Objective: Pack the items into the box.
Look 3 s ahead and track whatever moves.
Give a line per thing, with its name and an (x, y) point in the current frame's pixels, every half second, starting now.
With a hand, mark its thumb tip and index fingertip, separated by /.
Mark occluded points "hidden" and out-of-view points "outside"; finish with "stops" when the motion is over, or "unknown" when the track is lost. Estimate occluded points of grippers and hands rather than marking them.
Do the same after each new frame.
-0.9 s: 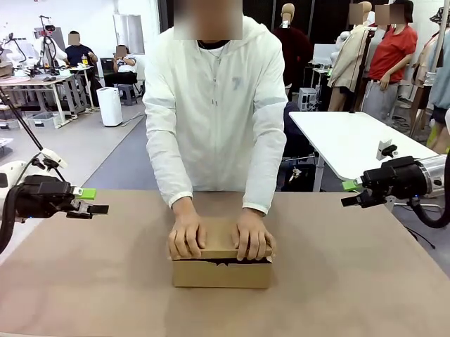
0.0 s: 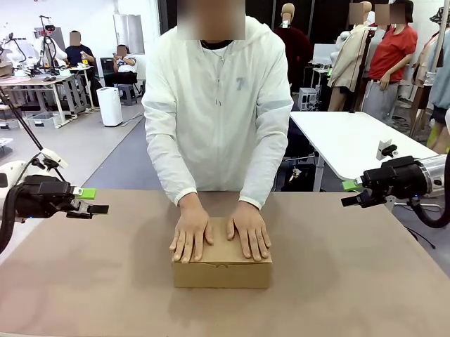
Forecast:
hand on the left: (211, 243)/(198, 259) (214, 242)/(197, 261) (211, 237)/(198, 256) (210, 189)/(208, 201) (187, 199)/(183, 210) outside outside
hand on the right: (229, 238)/(247, 257) (230, 241)/(247, 260) (236, 237)/(250, 256) (243, 193)/(248, 210) (257, 201)/(262, 212) outside outside

